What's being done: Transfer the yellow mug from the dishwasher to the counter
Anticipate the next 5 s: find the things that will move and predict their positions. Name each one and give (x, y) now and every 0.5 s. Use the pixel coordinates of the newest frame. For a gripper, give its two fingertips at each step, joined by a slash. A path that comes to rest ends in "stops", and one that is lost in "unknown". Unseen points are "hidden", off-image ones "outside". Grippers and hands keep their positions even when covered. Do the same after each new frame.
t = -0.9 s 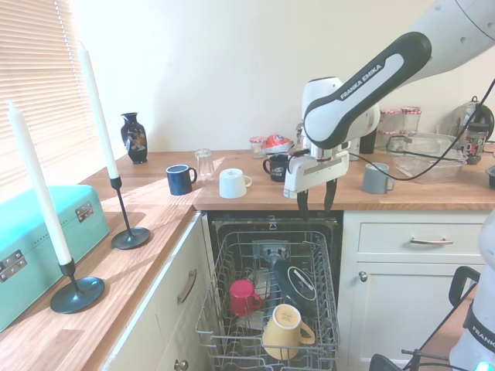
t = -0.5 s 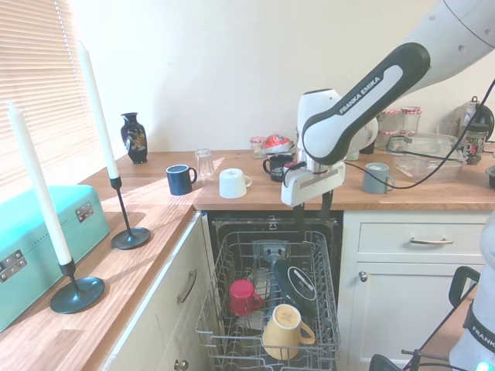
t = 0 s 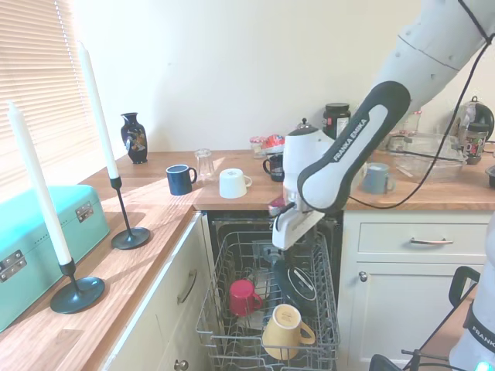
yellow mug: (285, 332) (285, 332) (285, 332) (285, 332) (285, 332) (282, 331) (277, 330) (273, 329) (272, 329) (271, 324) (267, 297)
robot gripper: (292, 274)/(308, 255) (295, 302)/(304, 275) (302, 321)/(303, 291) (304, 331)/(302, 300) (303, 339)/(300, 308) (297, 346)/(296, 316) (294, 346)/(294, 318) (289, 346)/(290, 317) (287, 346)/(288, 325) (288, 339)/(287, 325) (285, 310)/(285, 300)

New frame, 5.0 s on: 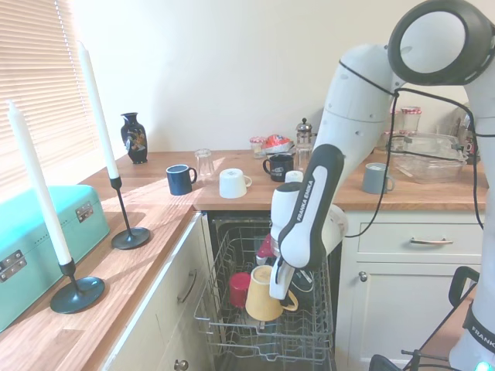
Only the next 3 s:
yellow mug: (267, 294) (258, 246) (258, 209) (264, 188) (267, 183) (266, 180) (265, 177)
robot gripper: (285, 307)/(285, 297) (276, 261)/(277, 252) (274, 223)/(277, 216) (277, 202)/(281, 196) (278, 196)/(283, 191) (274, 192)/(281, 187) (270, 187)/(280, 183)

